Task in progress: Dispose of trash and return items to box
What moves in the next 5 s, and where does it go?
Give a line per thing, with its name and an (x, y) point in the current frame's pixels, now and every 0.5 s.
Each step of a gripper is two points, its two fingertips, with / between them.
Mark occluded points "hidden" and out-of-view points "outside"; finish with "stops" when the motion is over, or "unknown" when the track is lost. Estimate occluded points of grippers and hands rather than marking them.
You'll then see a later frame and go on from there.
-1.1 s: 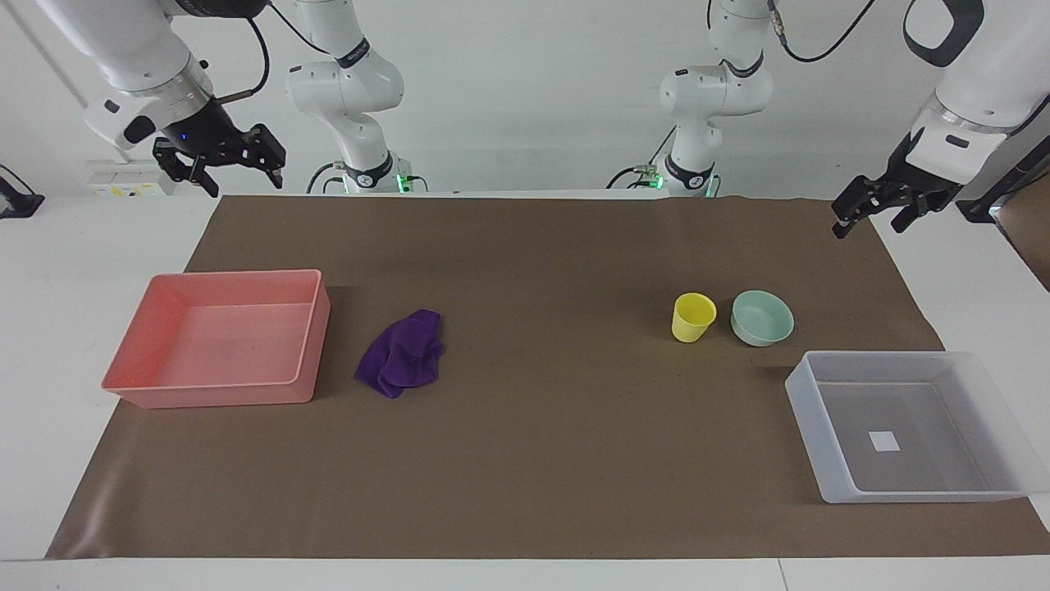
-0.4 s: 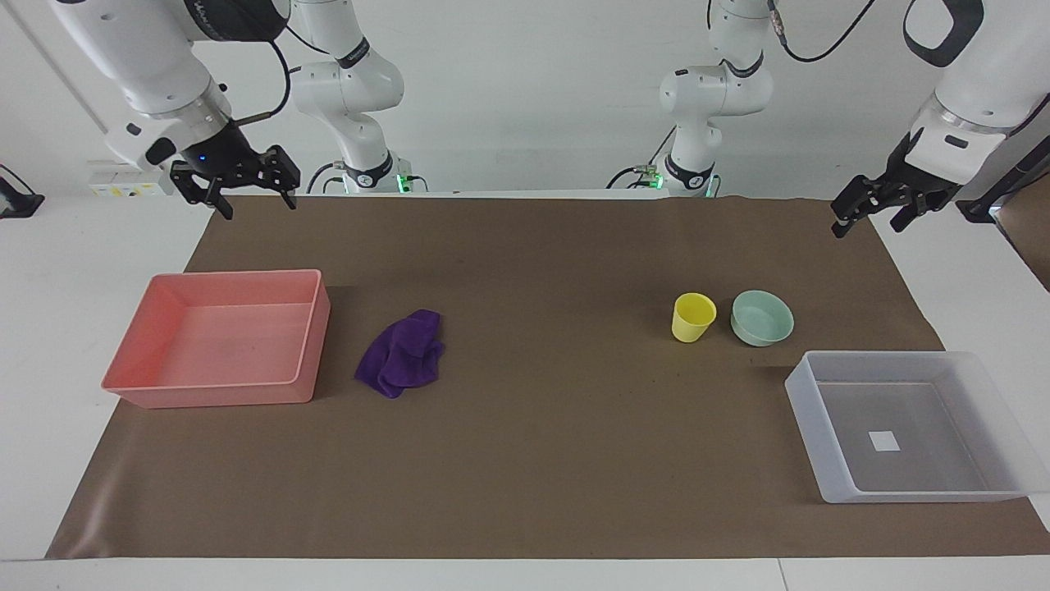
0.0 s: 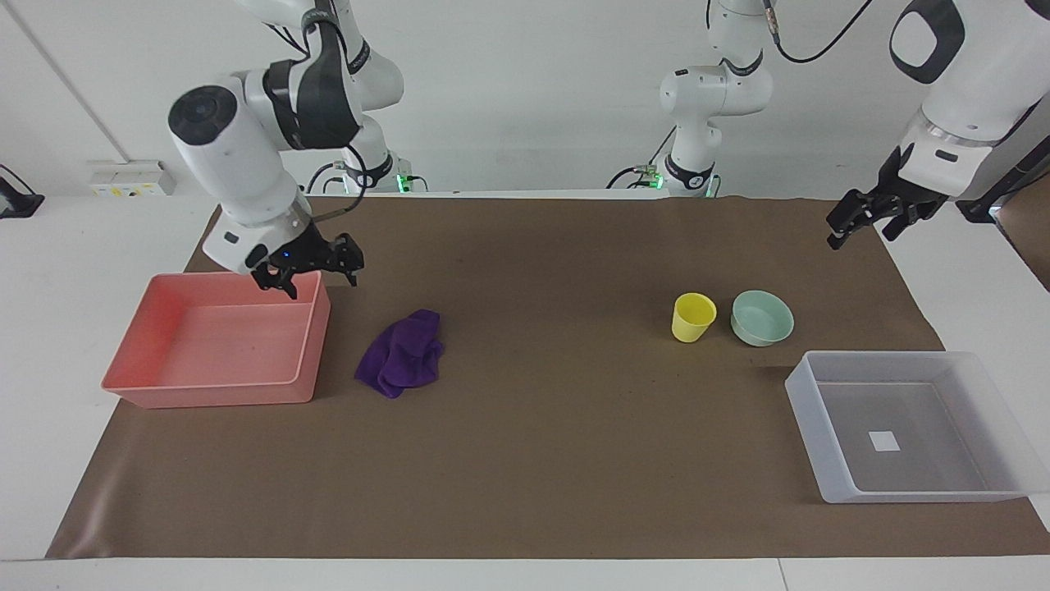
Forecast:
purple cloth: (402, 355) (402, 355) (402, 355) (394, 347) (354, 312) (280, 281) (237, 292) (242, 319) (250, 335) stops
pale green bowl: (761, 318) (761, 318) (761, 318) (769, 290) (821, 310) (859, 390) (867, 430) stops
robot's left gripper: (838, 245)/(888, 236) (775, 289)/(812, 278) (752, 309)/(782, 300) (771, 295)/(773, 294) (844, 278)/(845, 277) (884, 396)/(885, 395) (876, 422)/(877, 421) (885, 428)/(895, 417) (875, 371)/(908, 352) (719, 307)/(759, 297) (694, 305)/(730, 295)
robot's right gripper: (297, 295)/(352, 283) (352, 348)/(402, 336) (388, 366)/(423, 358) (395, 358)/(403, 357) (352, 317)/(361, 315) (257, 282)/(267, 282) (201, 296)/(210, 296) (230, 330)/(236, 330) (221, 333)/(250, 334) (236, 309)/(286, 305) (269, 275)/(322, 272)

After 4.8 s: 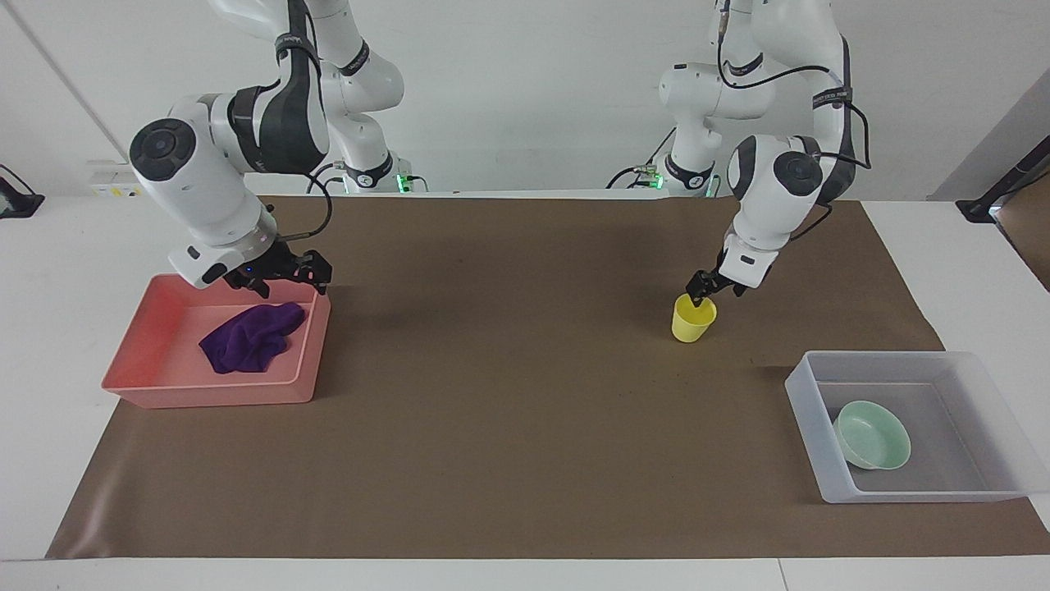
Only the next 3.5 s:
yellow cup: (692, 317) (692, 317) (712, 323) (886, 373) (891, 415) (878, 413) stops
robot's left gripper: (698, 305)/(736, 295) (699, 308)/(718, 303) (731, 317)/(732, 316) (897, 354)/(897, 354) (906, 399)/(906, 398) (886, 400)/(892, 390) (864, 383)/(890, 353) (819, 253)/(868, 240)
robot's right gripper: (267, 295)/(319, 292) (250, 230)/(306, 225) (243, 174)/(299, 167) (237, 176)/(294, 171) stops

